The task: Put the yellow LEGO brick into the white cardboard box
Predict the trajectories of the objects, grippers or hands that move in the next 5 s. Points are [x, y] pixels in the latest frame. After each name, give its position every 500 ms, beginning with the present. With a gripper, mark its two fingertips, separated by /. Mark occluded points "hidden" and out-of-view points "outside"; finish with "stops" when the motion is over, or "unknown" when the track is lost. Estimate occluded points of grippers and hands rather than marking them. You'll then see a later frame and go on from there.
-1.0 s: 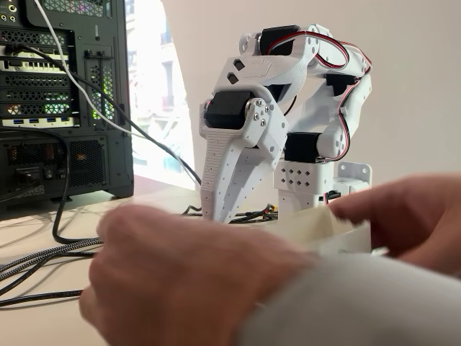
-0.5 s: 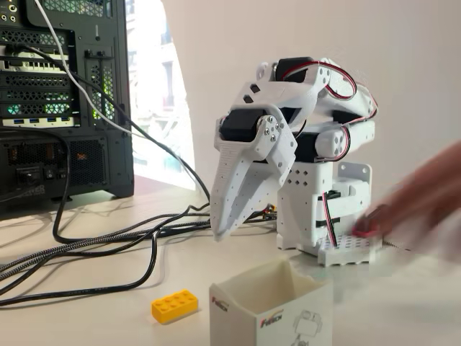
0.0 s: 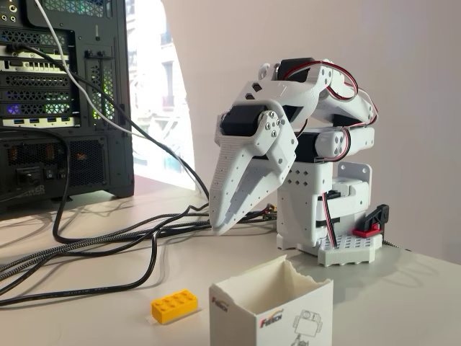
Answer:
yellow LEGO brick: [174, 306] [174, 306] [174, 306] [174, 306] [174, 306] [174, 306] [174, 306] [174, 306] [174, 306] [172, 290] [167, 264]
gripper: [214, 230]/[214, 230] [212, 229]/[212, 229] [214, 231]/[214, 231] [210, 201]/[210, 201] [179, 198]/[179, 198] [161, 227]/[161, 227] [178, 267]/[170, 264] [186, 281]/[132, 255] [192, 323]/[150, 299] [191, 330]/[162, 312] [181, 317]/[167, 311]

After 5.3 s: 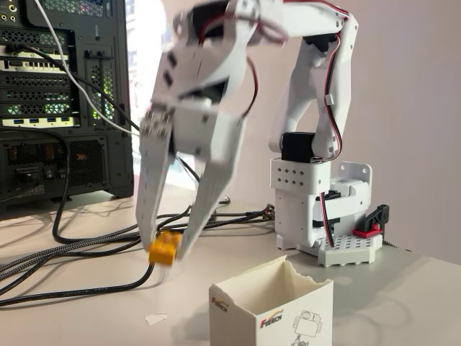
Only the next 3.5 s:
yellow LEGO brick: [165, 248] [231, 212] [265, 275] hidden hidden hidden hidden hidden
gripper: [175, 266]/[156, 262] [234, 226]/[213, 218] [287, 232]/[267, 221] [278, 226]/[261, 216] [223, 236]/[223, 236] [218, 232]/[218, 232] [214, 230]/[214, 230] [214, 230]/[214, 230]

